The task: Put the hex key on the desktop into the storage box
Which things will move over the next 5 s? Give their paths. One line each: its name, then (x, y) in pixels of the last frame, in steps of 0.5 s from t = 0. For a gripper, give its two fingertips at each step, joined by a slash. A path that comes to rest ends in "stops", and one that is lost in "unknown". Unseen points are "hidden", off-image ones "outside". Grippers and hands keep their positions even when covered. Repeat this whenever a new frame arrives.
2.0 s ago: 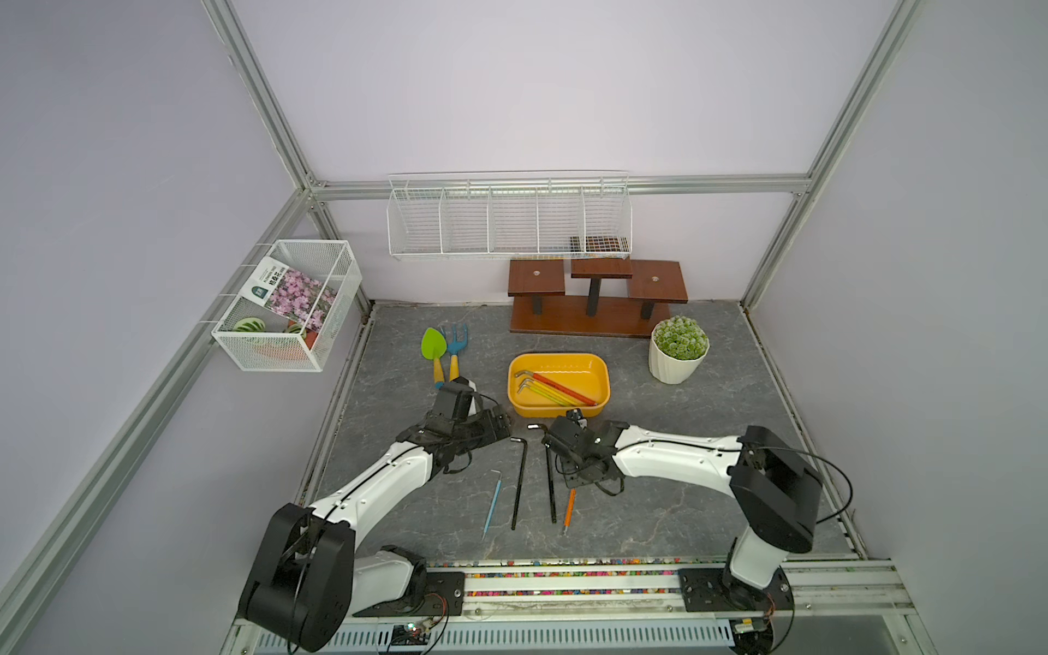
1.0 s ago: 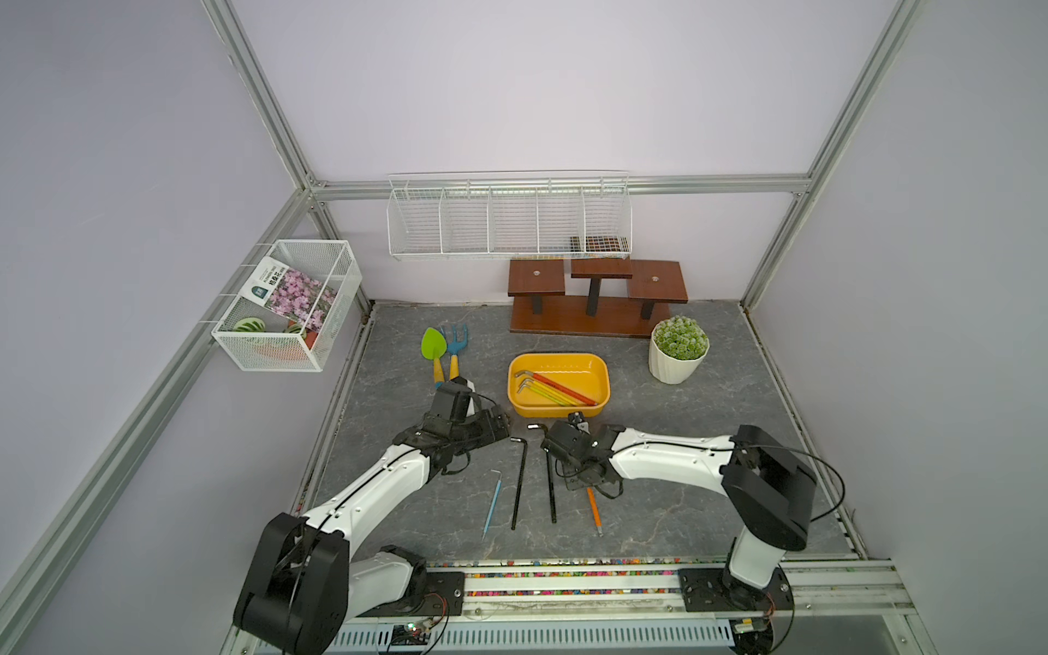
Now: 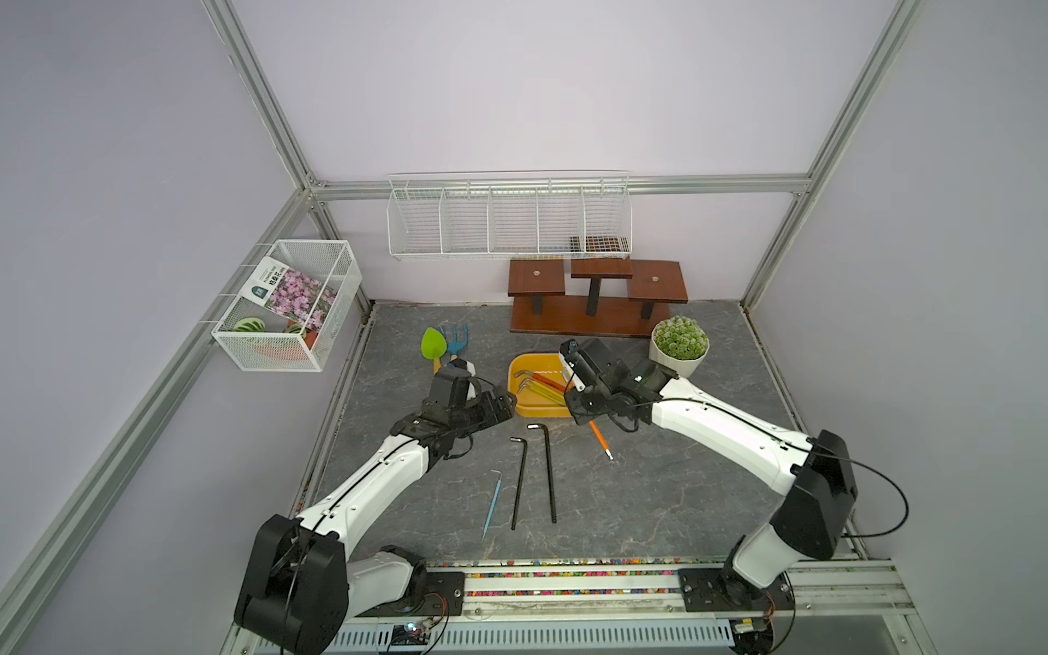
orange hex key: (591, 424) (574, 396) (565, 383) (559, 384) stops
robot's left gripper: (483, 413)/(515, 399) (474, 411)/(505, 394) (472, 412)/(502, 396) (473, 413)/(503, 397) (474, 415)/(504, 398) (473, 413)/(502, 396) (468, 406)/(498, 389) (461, 413)/(493, 398) (462, 426)/(493, 410) stops
robot's right gripper: (575, 401)/(579, 399) (557, 379)/(560, 377) (548, 365)/(550, 363) (549, 371)/(552, 368) (548, 380)/(552, 374) (547, 393)/(558, 378) (556, 383)/(574, 368) (557, 423)/(578, 409) (542, 467)/(565, 457) stops

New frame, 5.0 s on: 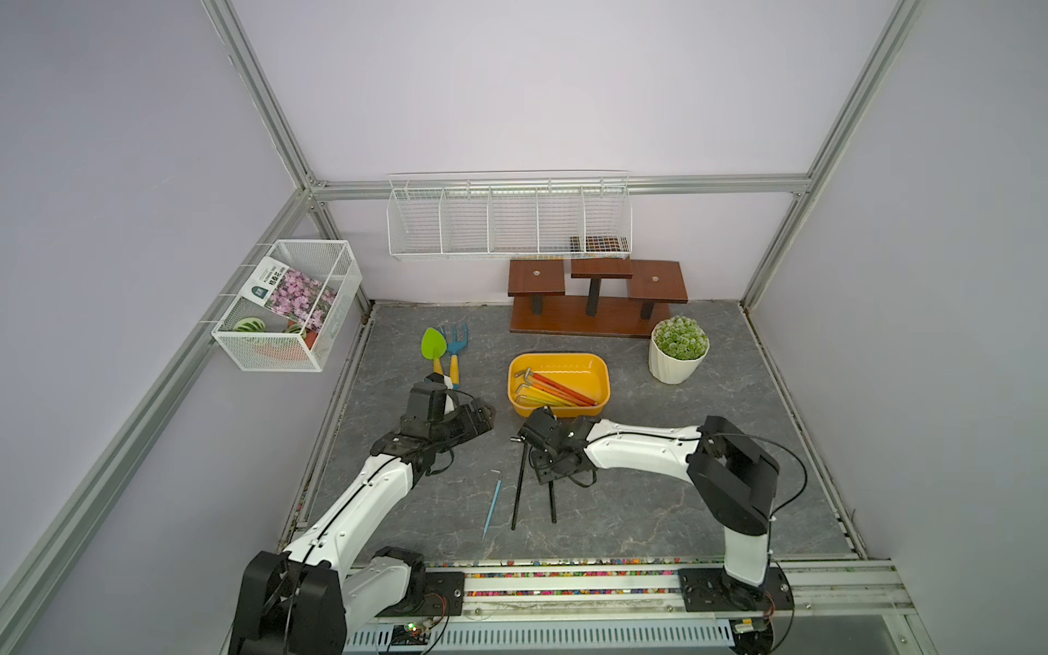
large black hex key: (547, 472) (550, 472) (559, 474) (565, 459) (557, 422) (553, 383) (552, 370) (553, 379) stops
robot's left gripper: (462, 427)/(494, 411) (464, 427)/(495, 411) (468, 429)/(498, 413) (475, 419)/(505, 402) (478, 410)/(508, 393) (471, 410)/(501, 393) (470, 412)/(499, 395) (470, 413)/(500, 396) (469, 410)/(499, 393) (466, 419)/(496, 402) (460, 422)/(490, 404)
robot's right gripper: (540, 470)/(563, 463) (543, 469)/(561, 464) (555, 471)/(559, 469) (561, 459)/(565, 456) (556, 420)/(560, 417) (550, 378)/(553, 375) (547, 367)/(549, 365) (558, 381)/(560, 379) (554, 385)/(569, 370) (536, 412)/(559, 398) (521, 454)/(546, 445)

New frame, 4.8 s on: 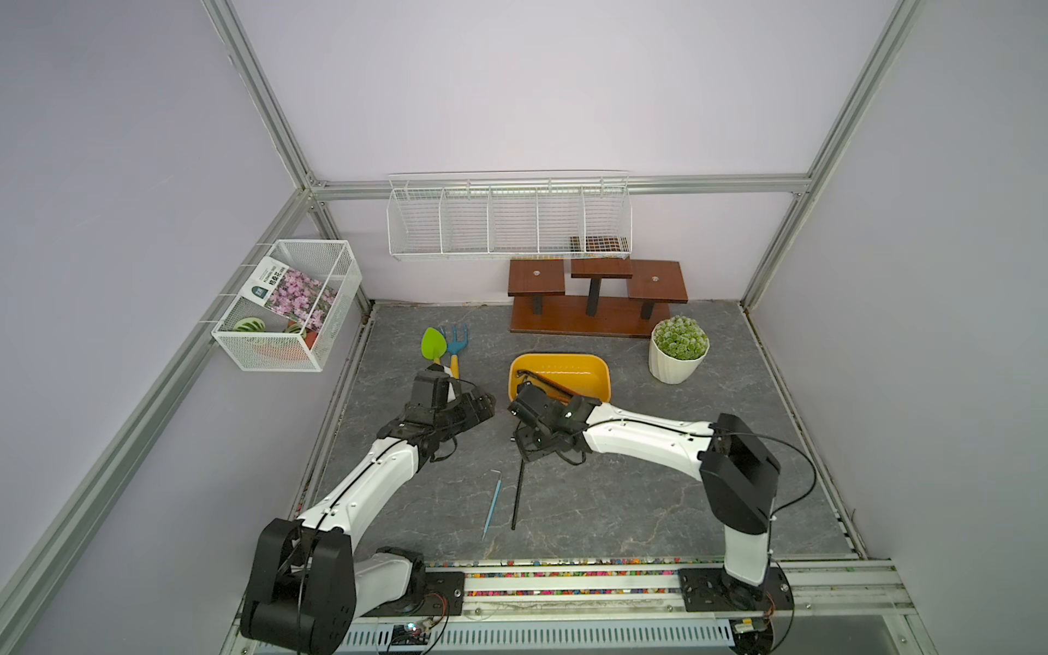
thinner black hex key: (519, 481) (519, 481) (537, 478) (554, 445) (567, 383) (556, 384) (551, 393) stops
blue hex key: (493, 503) (493, 503) (493, 503) (493, 503) (493, 503) (493, 503) (493, 503) (493, 503) (493, 503) (494, 505) (517, 494)
robot's left gripper: (463, 417)/(493, 400) (458, 423)/(490, 405) (458, 426)/(489, 408) (460, 425)/(490, 407) (461, 426)/(492, 408) (463, 432)/(494, 413) (457, 423)/(488, 404) (426, 424)/(456, 399) (419, 436)/(449, 409) stops
robot's right gripper: (521, 446)/(546, 435) (515, 459)/(539, 451) (528, 458)/(532, 457) (541, 425)/(544, 423) (557, 357)/(559, 355) (544, 369)/(548, 364) (545, 378)/(562, 364) (517, 436)/(541, 429) (479, 482)/(504, 477) (490, 494)/(509, 489) (512, 483)/(514, 483)

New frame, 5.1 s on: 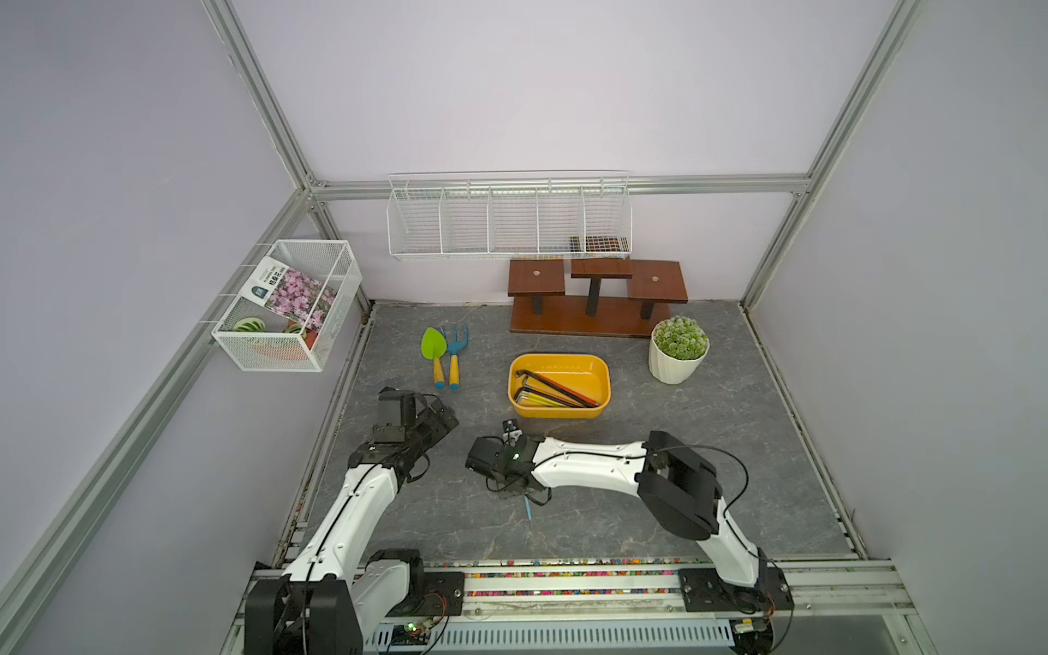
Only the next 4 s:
blue hex key: (524, 490) (546, 417) (554, 375) (555, 383) (567, 386) stops
robot's left gripper: (422, 438)/(451, 412) (433, 427)/(461, 403) (432, 425)/(460, 402) (423, 423)/(453, 400) (387, 414)/(423, 393) (375, 415)/(413, 397) (377, 396)/(414, 380) (385, 395)/(422, 383) (385, 392)/(423, 379)
robot's right gripper: (520, 478)/(523, 477) (537, 407)/(540, 406) (551, 361)/(553, 360) (539, 376)/(553, 361) (573, 368)/(610, 348) (655, 391)/(697, 384) (686, 398)/(729, 400) (681, 395)/(722, 397) (680, 390)/(721, 393)

